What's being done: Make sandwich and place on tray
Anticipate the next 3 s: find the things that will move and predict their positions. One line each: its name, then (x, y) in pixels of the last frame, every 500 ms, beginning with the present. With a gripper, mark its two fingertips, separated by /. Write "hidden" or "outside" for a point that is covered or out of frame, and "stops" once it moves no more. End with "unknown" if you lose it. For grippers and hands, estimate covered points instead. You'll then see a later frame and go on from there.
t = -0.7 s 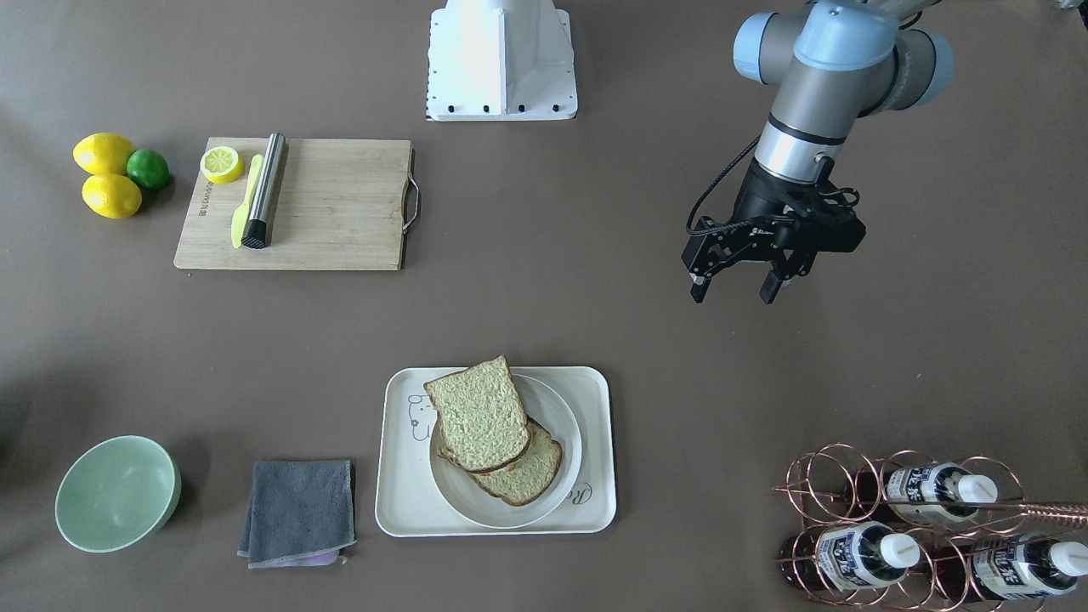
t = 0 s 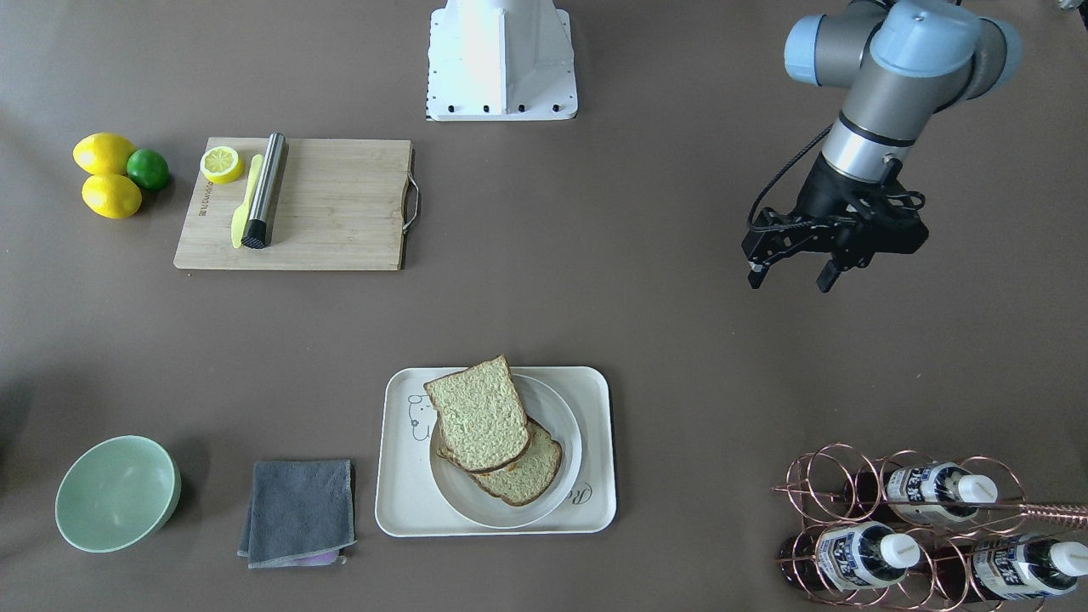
robot's left gripper: (913, 276)/(846, 267) (1079, 280)/(1006, 271) outside outside outside stops

